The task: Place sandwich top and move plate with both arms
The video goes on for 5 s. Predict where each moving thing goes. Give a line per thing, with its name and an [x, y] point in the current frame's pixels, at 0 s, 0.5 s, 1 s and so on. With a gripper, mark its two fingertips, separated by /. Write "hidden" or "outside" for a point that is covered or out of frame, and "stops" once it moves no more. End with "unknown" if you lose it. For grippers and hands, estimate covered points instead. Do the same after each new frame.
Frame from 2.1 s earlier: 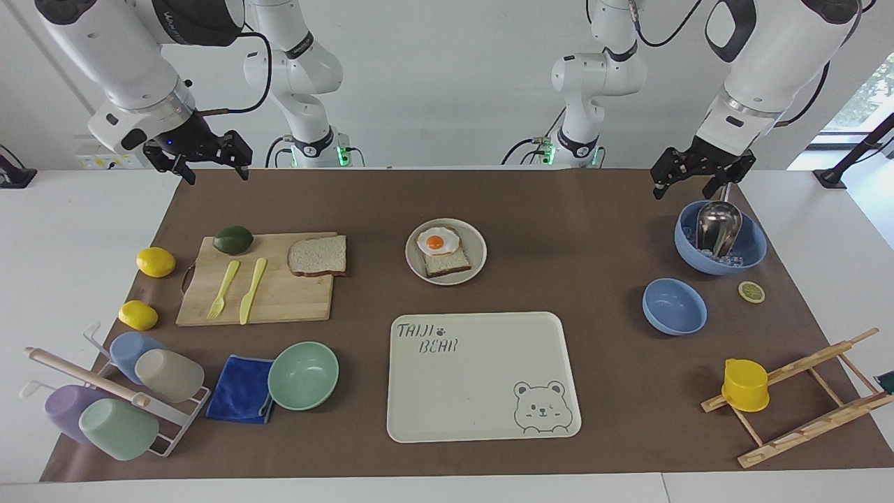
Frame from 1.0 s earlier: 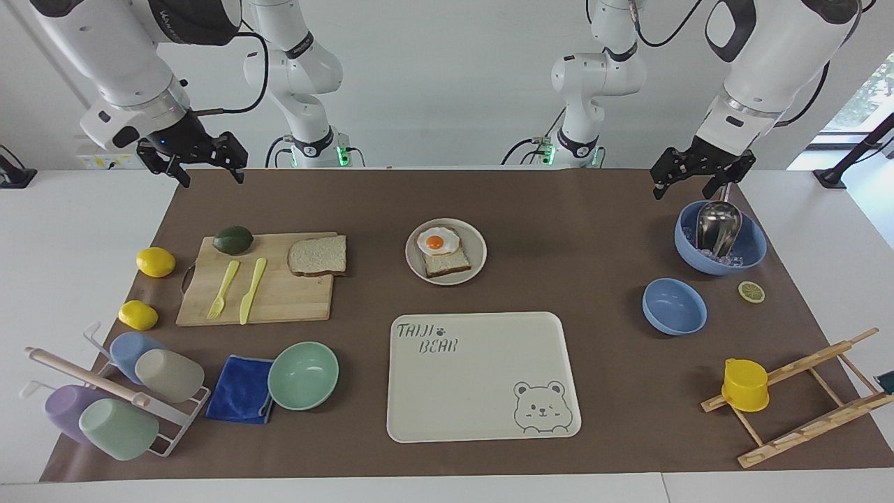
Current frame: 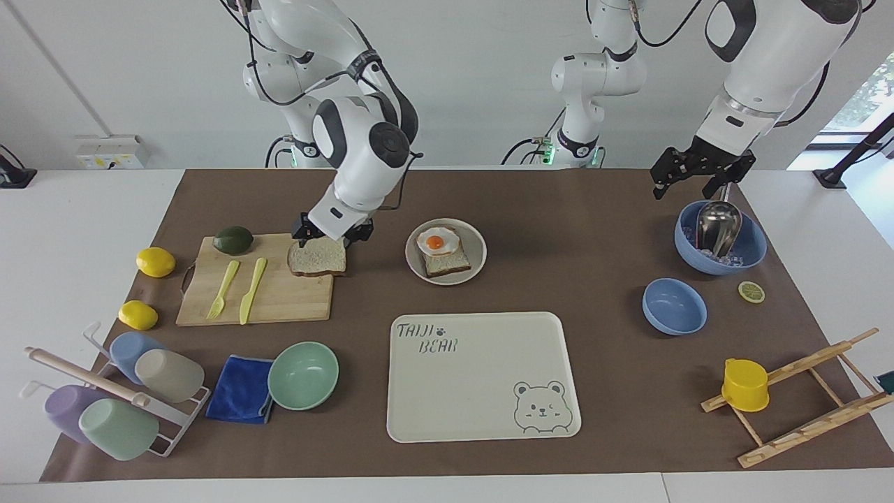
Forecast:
plain bread slice: [317, 256] [317, 256] [317, 256] [316, 256] [315, 256] [311, 255] [314, 243] [345, 217] [390, 209] [430, 226] [434, 236]
robot's left gripper: [661, 195]/[706, 194] [660, 195]/[706, 194] [660, 195]/[706, 194] [660, 195]/[706, 194] [660, 195]/[706, 194] [660, 195]/[706, 194] [660, 195]/[706, 194] [660, 195]/[706, 194] [663, 196]/[709, 195] [678, 196]/[722, 194] [693, 196]/[736, 192]
robot's right gripper: [302, 244]/[343, 246] [338, 261]/[372, 266] [323, 259]/[357, 265] [322, 258]/[351, 262] [320, 258]/[346, 262] [329, 259]/[335, 260] [321, 237]/[324, 238] [353, 210]/[356, 211] [407, 198]/[410, 198] [450, 225]/[453, 225] [449, 232]/[452, 232]

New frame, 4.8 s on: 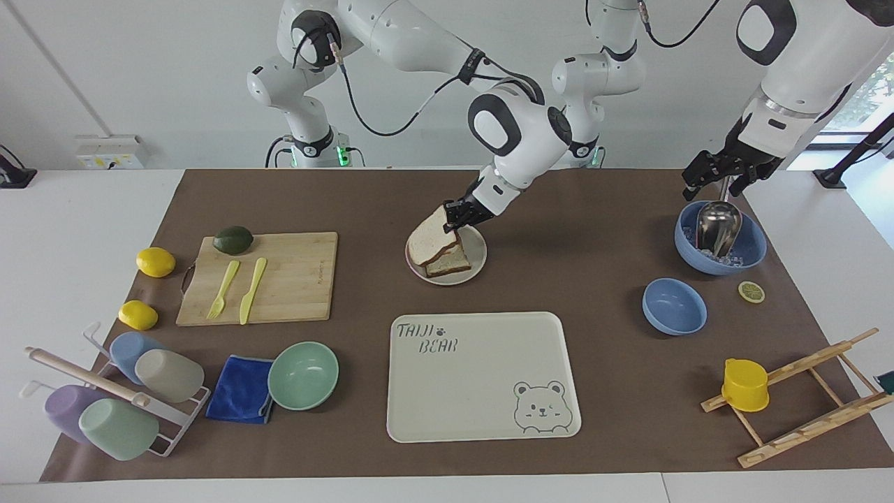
robot's left gripper: [691, 196]/[733, 192] [693, 197]/[735, 192] [693, 197]/[735, 192] [694, 197]/[736, 192] [687, 204]/[729, 200] [612, 222]/[652, 225] [532, 244]/[570, 251] [489, 265]/[524, 274] [480, 266]/[514, 273] [477, 264]/[505, 270] [482, 262]/[484, 262]
robot's right gripper: [446, 231]/[449, 231] [455, 233]/[458, 233] [453, 235]/[469, 236] [453, 234]/[478, 236] [398, 226]/[441, 229] [308, 214]/[356, 222] [217, 188]/[266, 191] [218, 181]/[265, 183] [203, 184]/[249, 183] [200, 189]/[246, 188] [186, 179]/[234, 177]

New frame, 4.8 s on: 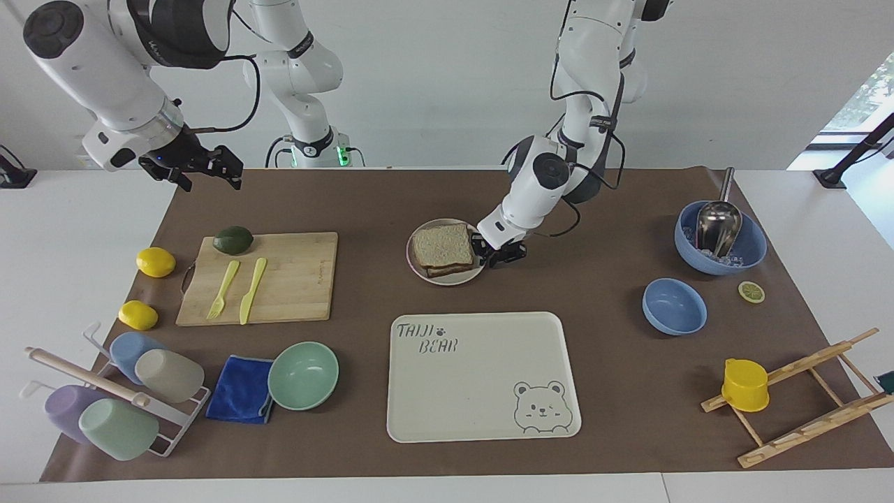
plain bread slice: [443, 246] [445, 254] [454, 262] [469, 279] [483, 322] [487, 360] [488, 373] stops
round white plate: [447, 251] [450, 257] [458, 263] [472, 279] [483, 321] [487, 358] [488, 372] stops
bread slice with egg: [446, 256] [448, 261] [457, 269] [470, 285] [482, 326] [485, 363] [487, 376] stops
fried egg: hidden hidden hidden hidden [472, 342] [473, 352] [474, 365] stops
robot's left gripper: [480, 263]/[489, 265] [487, 261]/[488, 262] [500, 261]/[501, 261] [518, 274]/[520, 275] [526, 317]/[527, 317] [529, 349]/[531, 349] [531, 360]/[532, 360] [524, 358]/[540, 354] [529, 345]/[563, 339] [591, 298]/[630, 291] [642, 247]/[684, 238]
robot's right gripper: [190, 187]/[236, 185] [179, 171]/[227, 169] [180, 171]/[229, 169] [180, 171]/[229, 169] [180, 171]/[229, 169] [180, 171]/[229, 169] [181, 171]/[230, 169] [181, 171]/[230, 169] [181, 171]/[230, 169] [181, 172]/[231, 170] [173, 177]/[224, 176]

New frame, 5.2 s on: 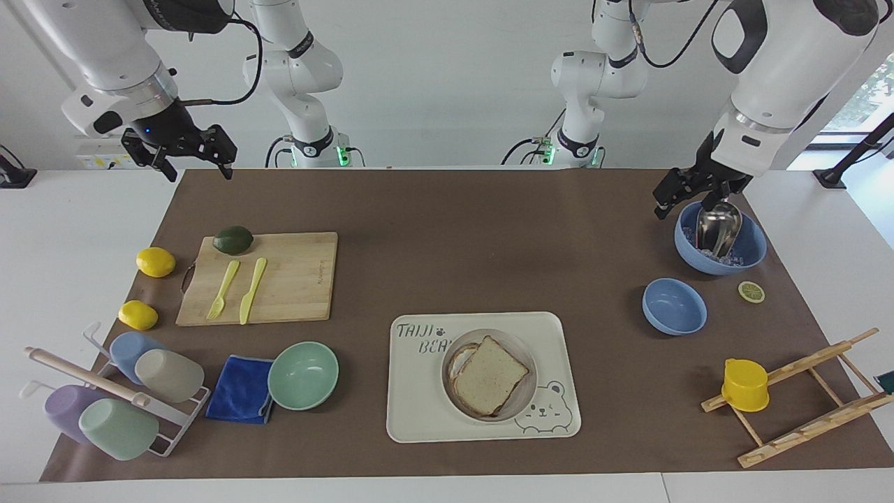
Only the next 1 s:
robot's left gripper: [663, 213]/[706, 206] [642, 177]/[685, 175] [645, 180]/[687, 178]

